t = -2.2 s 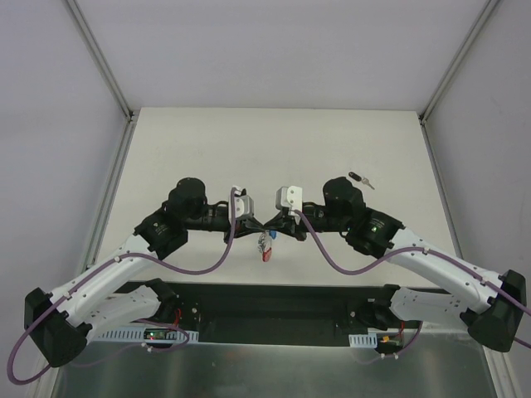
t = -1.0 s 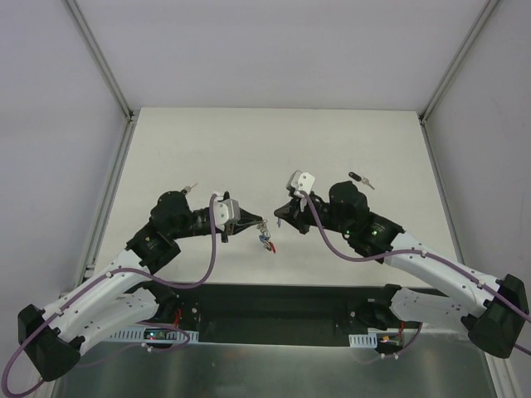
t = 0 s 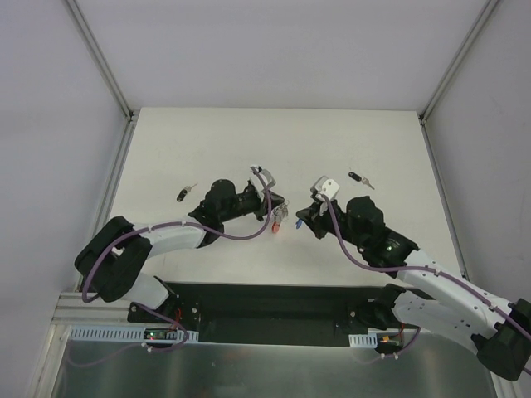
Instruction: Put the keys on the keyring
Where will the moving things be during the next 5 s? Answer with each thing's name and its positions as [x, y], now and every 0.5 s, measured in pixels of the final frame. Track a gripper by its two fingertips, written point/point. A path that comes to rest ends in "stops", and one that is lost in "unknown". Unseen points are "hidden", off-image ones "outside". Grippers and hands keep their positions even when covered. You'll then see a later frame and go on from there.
red-handled metal keyring holder: [280, 217] [271, 231] [264, 237] [265, 226] [271, 218] stops
key with blue tag: [299, 221] [296, 229] [293, 234] [292, 235] [294, 232] [296, 228] [310, 234] [326, 239] [334, 236] stops
robot's left gripper: [284, 198]/[285, 198] [256, 225]/[256, 226] [240, 236]/[241, 237] [243, 224]/[243, 224] [254, 209]/[255, 210] [252, 218]/[258, 223] [247, 217]/[260, 222] [226, 199]/[251, 207] [210, 186]/[235, 196] [196, 186]/[222, 201] [187, 185]/[214, 201]
robot's right gripper: [297, 213]/[297, 213] [294, 220]/[294, 220] [289, 225]/[289, 225] [288, 227]/[288, 227] [292, 221]/[292, 221] [294, 219]/[294, 219] [301, 219]/[301, 219] [329, 235]/[329, 235] [324, 226]/[335, 224] [313, 212]/[326, 200] [304, 219]/[307, 208]

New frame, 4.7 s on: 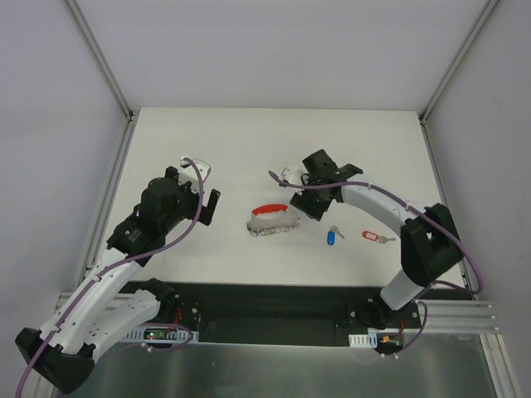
red-handled metal keyring holder: [272, 220] [272, 220] [272, 220] [271, 220] [275, 219] [289, 228] [278, 234] stops
robot's left gripper: [188, 185]/[216, 200] [186, 186]/[214, 200] [187, 187]/[214, 202] [188, 186]/[215, 202] [197, 187]/[222, 205] [238, 190]/[250, 216] [269, 199]/[272, 223] [278, 206]/[279, 214] [274, 200]/[276, 212] [276, 205]/[278, 215] [279, 211]/[279, 216]
robot's right gripper: [310, 216]/[317, 202] [301, 225]/[302, 214] [299, 223]/[300, 216] [300, 221]/[300, 221] [296, 210]/[296, 210] [287, 212]/[287, 212] [281, 220]/[281, 220] stops

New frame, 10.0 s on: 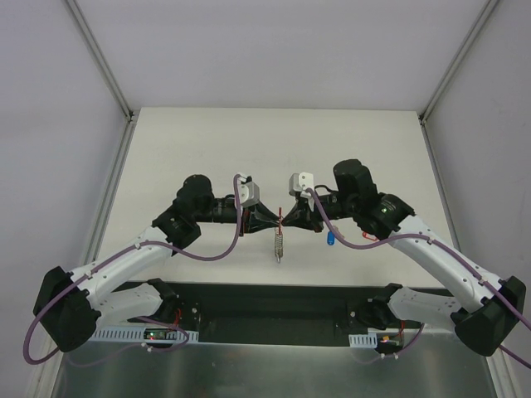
red-handled metal keyring holder: [279, 235] [279, 235] [279, 235] [279, 235] [253, 213] [234, 209] [234, 212] [238, 218] stops
key with blue tag: [334, 235] [334, 235] [334, 235] [334, 235] [334, 235] [334, 235] [331, 233] [324, 229] stops
robot's left gripper: [280, 218]/[280, 222] [281, 220]/[281, 222] [281, 221]/[281, 222] [281, 221]/[281, 221] [248, 195]/[249, 196] [233, 195]/[234, 196] [230, 195]/[230, 195] stops
robot's right gripper: [282, 223]/[282, 223] [282, 223]/[282, 223] [282, 223]/[282, 223] [282, 225]/[282, 219] [306, 215]/[326, 197] [331, 225]/[349, 226] [324, 234]/[345, 236] [290, 229]/[309, 229] [320, 219]/[332, 211] [326, 223]/[331, 213] [327, 230]/[331, 220]

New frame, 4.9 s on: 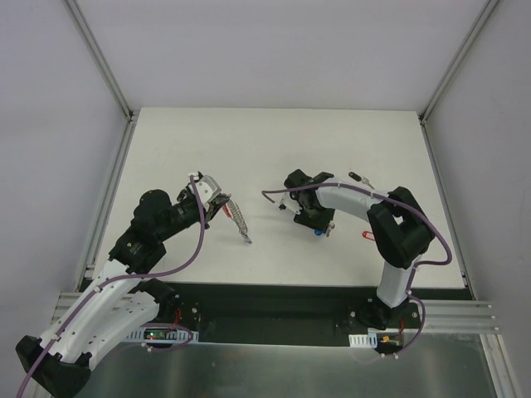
key with blue tag: [324, 229] [326, 228] [326, 228] [302, 227] [278, 227] [270, 224] stops
robot's right gripper: [326, 230]/[330, 220] [330, 228]/[331, 224] [330, 226]/[330, 226] [299, 221]/[299, 221] [276, 221]/[276, 221] [269, 220]/[269, 220] [270, 215]/[271, 214] [273, 209]/[282, 203] [271, 217]/[281, 211] [270, 216]/[275, 213] [270, 214]/[272, 213]

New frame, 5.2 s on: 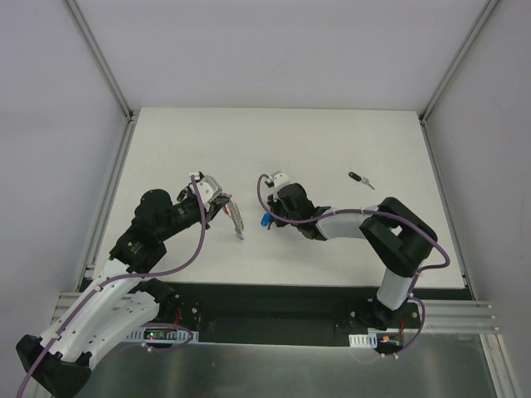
red-handled metal keyring holder: [233, 216] [235, 217] [246, 229] [257, 224] [256, 246] [256, 235] [255, 236] [255, 243] [255, 237] [255, 240] [255, 242]
key with blue tag: [268, 221] [270, 219] [281, 205] [276, 225] [267, 231] hidden hidden hidden hidden hidden hidden
robot's left gripper: [229, 196]/[229, 197] [231, 198]/[231, 199] [245, 214]/[245, 215] [257, 214]/[257, 215] [257, 228]/[257, 229] stops
robot's right gripper: [271, 213]/[272, 213] [275, 211]/[275, 211] [282, 200]/[282, 200] [278, 219]/[278, 219] [270, 218]/[270, 218] [265, 225]/[265, 225] stops

